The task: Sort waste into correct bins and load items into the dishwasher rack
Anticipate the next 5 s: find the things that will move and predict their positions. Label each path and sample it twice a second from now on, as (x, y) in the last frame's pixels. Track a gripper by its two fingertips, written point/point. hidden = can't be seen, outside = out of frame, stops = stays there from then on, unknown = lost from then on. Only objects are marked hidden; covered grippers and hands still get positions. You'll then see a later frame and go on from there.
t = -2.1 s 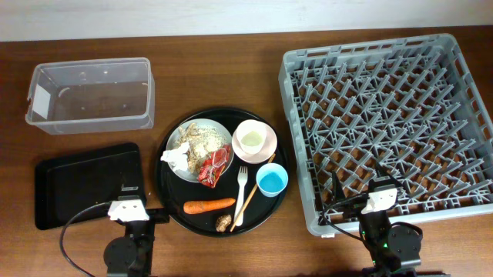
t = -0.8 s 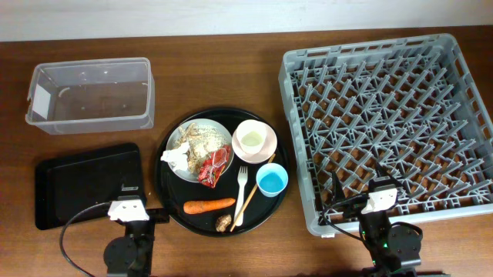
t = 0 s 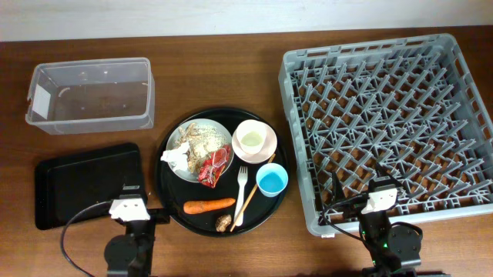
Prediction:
crumpled white napkin: (176, 157) (176, 157) (176, 157) (176, 157) (177, 158) (165, 139) (130, 89) (123, 114) stops
robot's left gripper: (126, 178)/(167, 175) (123, 172)/(166, 168) (124, 156)/(167, 153) (149, 156)/(184, 152) (167, 159)/(180, 157) (170, 146)/(170, 146) (109, 95)/(123, 91) (116, 107)/(142, 99) (181, 172)/(208, 172) (194, 180)/(217, 176) (205, 175)/(213, 173)
robot's right gripper: (334, 172)/(374, 164) (336, 169)/(376, 163) (335, 161)/(375, 157) (331, 162)/(369, 158) stops

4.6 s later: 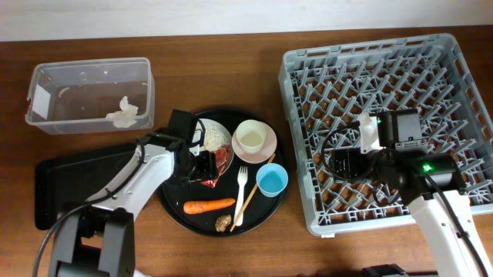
red wrapper: (215, 166) (218, 162) (220, 160) (220, 161) (220, 163) (177, 125) (133, 87) (109, 84) (112, 97) stops
robot's left gripper: (196, 179)/(216, 174) (207, 174)/(212, 173) (201, 175)/(217, 171) (198, 175)/(219, 167) (212, 174)/(212, 174) (192, 132)/(192, 132) (163, 120)/(163, 120) (90, 102)/(112, 89) (147, 115)/(167, 108) (222, 125)/(243, 127) (238, 130)/(238, 130)

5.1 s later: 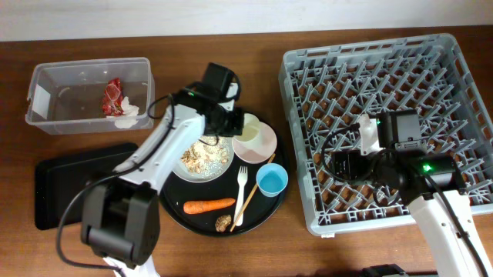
cream cup: (246, 129) (255, 106) (271, 114) (277, 116) (293, 121) (352, 136) (411, 152) (458, 165) (453, 168) stops
robot's left gripper: (235, 128)/(235, 128) (241, 105)/(241, 105) (259, 111)/(259, 111) (269, 117)/(269, 117) (241, 130)/(246, 129) (170, 146)/(174, 146) (167, 146)/(170, 145) (167, 146)/(170, 145) (169, 147)/(179, 145) (223, 153)/(241, 154) (255, 172)/(270, 175)
robot's right gripper: (331, 166)/(369, 162) (293, 134)/(318, 121) (281, 142)/(289, 117) (283, 136)/(286, 122) (288, 134)/(297, 128) (367, 131)/(391, 133) (457, 148)/(477, 163) (449, 157)/(472, 175) (433, 147)/(462, 173) (368, 131)/(400, 141) (358, 132)/(391, 140)

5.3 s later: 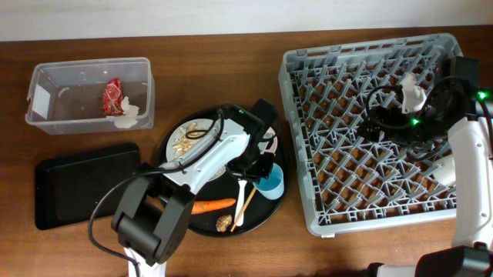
blue cup: (269, 180) (273, 155) (278, 130) (283, 105) (282, 107) (354, 107) (451, 118) (448, 124) (440, 128) stops
robot's left gripper: (258, 182)/(258, 182) (252, 100)/(252, 100) (271, 100)/(271, 100) (279, 105)/(279, 105) (267, 116)/(274, 116) (151, 138)/(166, 136) (110, 144)/(125, 139) (114, 143)/(129, 138) (118, 143)/(134, 138) (128, 140)/(145, 134) (130, 139)/(147, 134)
robot's right gripper: (358, 132)/(391, 140) (343, 129)/(370, 129) (302, 124)/(305, 100) (290, 125)/(285, 101) (286, 119)/(286, 108) (365, 107)/(381, 109) (451, 115)/(468, 126) (437, 113)/(466, 133) (420, 113)/(450, 135) (295, 117)/(323, 109) (261, 136)/(284, 123)

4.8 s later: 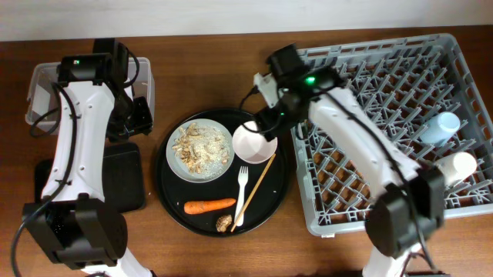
pink bowl: (255, 142) (255, 142) (254, 144) (254, 148) (260, 142) (322, 72) (389, 59) (415, 71) (392, 86) (387, 90) (387, 89)
robot's left gripper: (130, 139)/(147, 134) (130, 139)/(147, 134) (130, 139)/(147, 134) (130, 139)/(147, 134) (130, 139)/(147, 134) (130, 139)/(147, 134) (130, 138)/(147, 133) (132, 137)/(149, 132) (133, 136)/(150, 130) (134, 136)/(151, 130) (193, 141)/(213, 141)
robot's right gripper: (260, 132)/(284, 117) (263, 140)/(279, 131) (267, 140)/(274, 137) (272, 142)/(273, 141) (280, 143)/(280, 143) (343, 58)/(343, 58) (464, 44)/(465, 44) (425, 70)/(426, 70) (363, 93)/(398, 87) (377, 87)/(422, 96) (358, 109)/(400, 116)

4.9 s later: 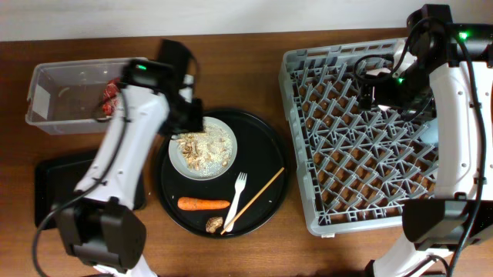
grey plate: (203, 148) (203, 148) (203, 148) (191, 160) (181, 169) (177, 168) (175, 164) (157, 164) (121, 176) (111, 172) (111, 173)
rice and food scraps: (203, 146) (203, 146) (203, 146) (190, 158) (179, 167) (176, 167) (174, 164) (156, 163) (119, 179) (106, 185) (102, 189)
round black tray: (223, 172) (223, 172) (223, 172) (219, 170) (215, 169) stops
orange carrot: (203, 204) (203, 204) (203, 204) (218, 203) (226, 202) stops
white plastic fork: (235, 202) (235, 202) (235, 202) (244, 187) (248, 178) stops
wooden chopstick: (253, 201) (253, 201) (253, 201) (257, 180) (258, 165) stops
brown food lump: (214, 225) (214, 225) (214, 225) (236, 213) (250, 205) stops
robot's left gripper: (179, 131)/(198, 129) (202, 174)/(221, 177) (208, 172)/(227, 177) (214, 176)/(219, 178) (216, 175)/(216, 175) (211, 172)/(211, 172) (209, 167)/(209, 167) (197, 159)/(197, 159) (150, 153)/(150, 153) (130, 147)/(130, 147) (112, 145)/(112, 145)

